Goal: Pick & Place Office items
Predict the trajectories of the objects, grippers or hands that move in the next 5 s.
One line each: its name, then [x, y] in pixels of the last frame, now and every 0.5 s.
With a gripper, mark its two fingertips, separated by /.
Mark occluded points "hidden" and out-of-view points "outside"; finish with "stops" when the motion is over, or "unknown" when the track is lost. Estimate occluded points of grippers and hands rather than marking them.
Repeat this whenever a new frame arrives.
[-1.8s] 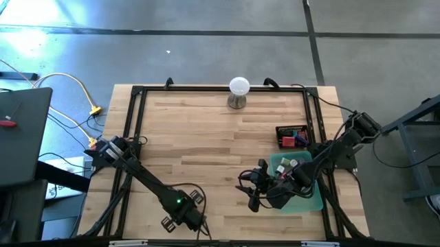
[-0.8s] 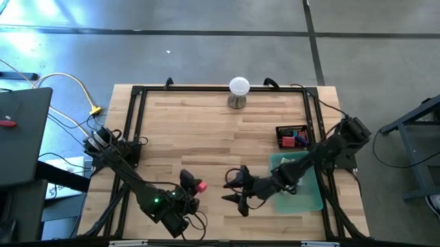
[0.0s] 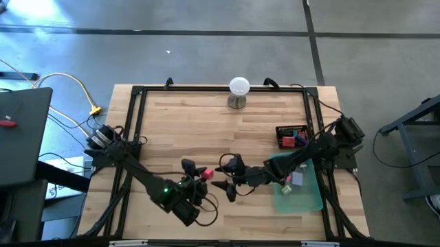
red cube: [207, 174] [216, 175] [218, 172] [219, 175] [223, 178] [242, 181] [264, 186] [281, 181] [284, 181] hidden hidden
robot's left gripper: [207, 168]/[208, 175] [216, 169]/[217, 176] [219, 167]/[219, 173] [219, 168]/[219, 178] [217, 175]/[218, 186] [212, 191]/[211, 203] stops
robot's right gripper: [212, 183]/[215, 171] [211, 181]/[215, 170] [212, 176]/[215, 169] [213, 177]/[215, 170] [216, 180]/[218, 173] [234, 182]/[237, 175] [258, 194]/[261, 187] [276, 181]/[281, 177] [283, 185]/[289, 182] [281, 181]/[287, 178] [278, 176]/[283, 173]

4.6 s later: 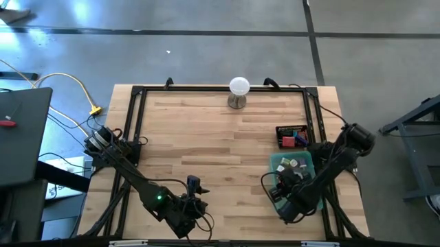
robot's left gripper: [210, 191]/[208, 203] [209, 191]/[208, 204] [209, 191]/[208, 204] [209, 191]/[208, 204] [208, 198]/[205, 210] [206, 201]/[203, 213] [203, 194]/[202, 198] [199, 191]/[199, 191] [194, 173]/[194, 173] [187, 156]/[187, 156] [174, 134]/[174, 134]
robot's right gripper: [280, 180]/[286, 177] [277, 176]/[283, 172] [277, 179]/[283, 175] [275, 181]/[284, 175] [272, 179]/[282, 172] [260, 182]/[268, 172] [253, 175]/[253, 174] [239, 172]/[239, 172] [246, 167]/[246, 167] [257, 156]/[257, 156] [261, 141]/[261, 141]

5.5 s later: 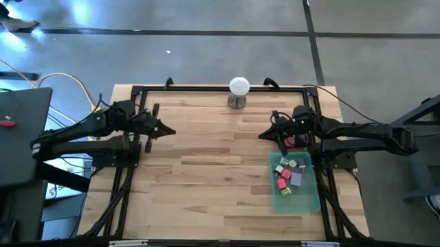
robot's left gripper: [176, 132]/[176, 132] [173, 138]/[173, 138] [171, 137]/[171, 137] [171, 140]/[171, 140] [170, 140]/[170, 140] [170, 139]/[170, 139] [169, 139]/[169, 139] [169, 141]/[169, 141] [174, 146]/[174, 146] [175, 142]/[175, 142] [176, 143]/[176, 143]
robot's right gripper: [258, 137]/[258, 137] [262, 150]/[262, 150] [267, 154]/[267, 154] [269, 150]/[269, 150] [273, 149]/[273, 149] [275, 149]/[275, 149] stops

